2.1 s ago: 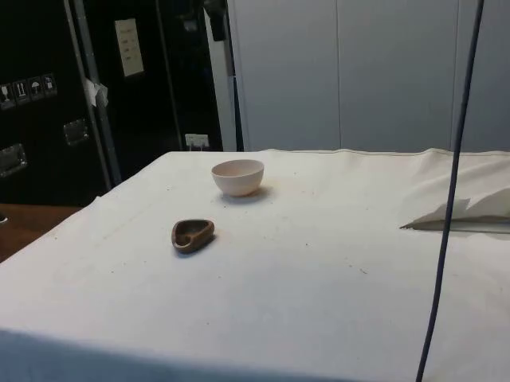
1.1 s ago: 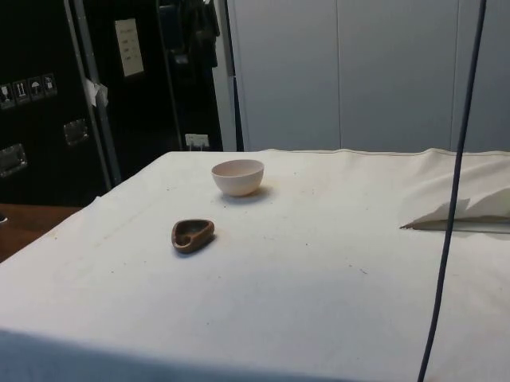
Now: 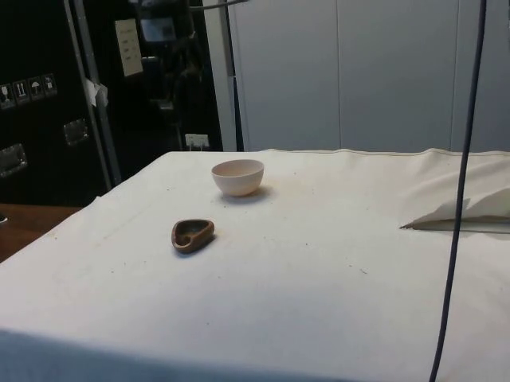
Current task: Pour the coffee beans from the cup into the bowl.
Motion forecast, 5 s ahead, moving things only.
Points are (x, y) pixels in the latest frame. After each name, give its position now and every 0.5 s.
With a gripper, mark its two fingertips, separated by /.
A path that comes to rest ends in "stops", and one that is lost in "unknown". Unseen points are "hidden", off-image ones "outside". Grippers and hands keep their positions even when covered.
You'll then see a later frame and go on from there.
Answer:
black two-finger gripper: (170, 122)/(196, 104) (170, 141)/(195, 122) (171, 161)/(195, 140) (170, 179)/(194, 158) (168, 194)/(192, 174) (173, 202)/(194, 185) (181, 208)/(200, 191) (188, 214)/(205, 197) (192, 221)/(208, 203) (191, 224)/(208, 206) (190, 226)/(208, 207)

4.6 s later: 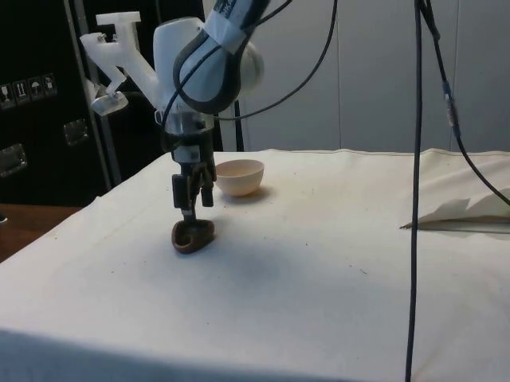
small brown cup: (193, 236) (193, 236) (193, 236) (193, 235) (192, 234) (192, 233) (192, 233) (188, 219) (186, 197) (185, 174) (190, 157)
black two-finger gripper: (190, 224)/(208, 206) (190, 227)/(209, 208) (190, 230)/(209, 210) (191, 231)/(209, 212) (193, 228)/(205, 215) (196, 226)/(202, 218) (196, 225)/(201, 219) (192, 211)/(197, 205) (191, 190)/(195, 183) (190, 167)/(195, 161) (195, 150)/(200, 144)

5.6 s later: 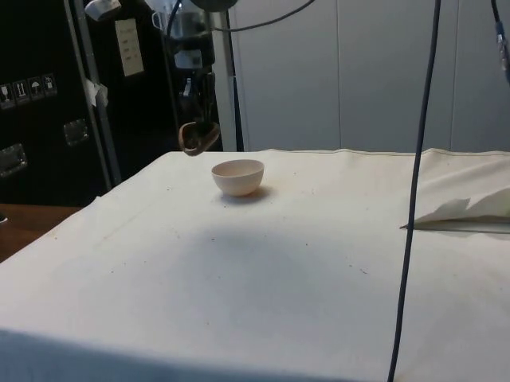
small brown cup: (198, 138) (206, 131) (213, 125) (219, 119) (224, 114) (226, 112) (232, 114) (236, 115) (235, 119) stops
black two-finger gripper: (202, 131)/(207, 126) (210, 124)/(214, 119) (216, 117)/(220, 112) (222, 112)/(226, 106) (226, 106)/(229, 101) (227, 105)/(231, 99) (232, 107)/(236, 101) (236, 107)/(239, 101) (235, 110)/(238, 104) stops

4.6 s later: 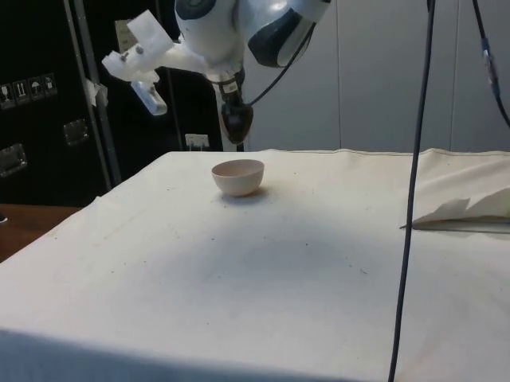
small brown cup: (237, 123) (238, 120) (237, 115) (236, 112) (236, 110) (235, 110) stops
black two-finger gripper: (237, 113)/(241, 107) (238, 111)/(241, 105) (237, 105)/(240, 100) stops

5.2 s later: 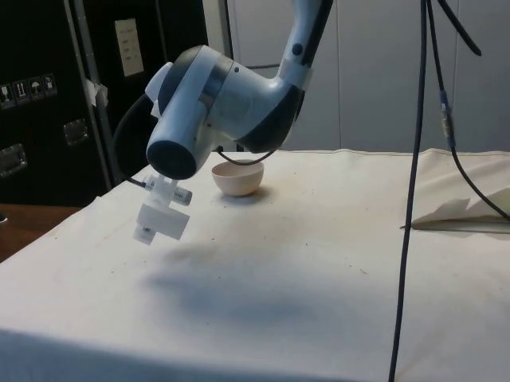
small brown cup: (233, 112) (233, 113) (232, 114) (228, 114) (221, 112) (214, 111) (213, 114) (213, 118) (214, 122) (216, 129) (217, 136)
black two-finger gripper: (237, 104)/(240, 99) (237, 105)/(240, 100) (236, 106)/(239, 101) (232, 106)/(235, 100) (225, 104)/(228, 98) (218, 103)/(221, 98) (217, 106)/(220, 100) (217, 109)/(221, 103) (218, 114)/(222, 108) (219, 121)/(223, 115) (220, 127)/(224, 122)

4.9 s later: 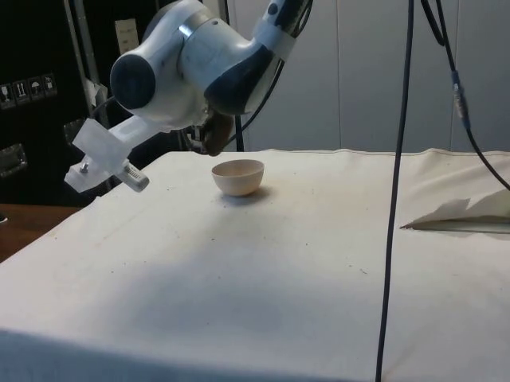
small brown cup: (217, 135) (216, 142) (214, 150) (213, 158) (211, 166) (209, 175) (207, 183) (204, 190) (200, 198) (195, 204) (190, 210)
black two-finger gripper: (220, 126)/(224, 120) (218, 134)/(223, 128) (217, 141)/(222, 135) (215, 149)/(220, 143) (213, 157)/(218, 151) (211, 165)/(216, 160) (209, 173)/(214, 168) (206, 181)/(211, 175) (202, 188)/(207, 183) (198, 195)/(203, 190) (194, 201)/(199, 196)

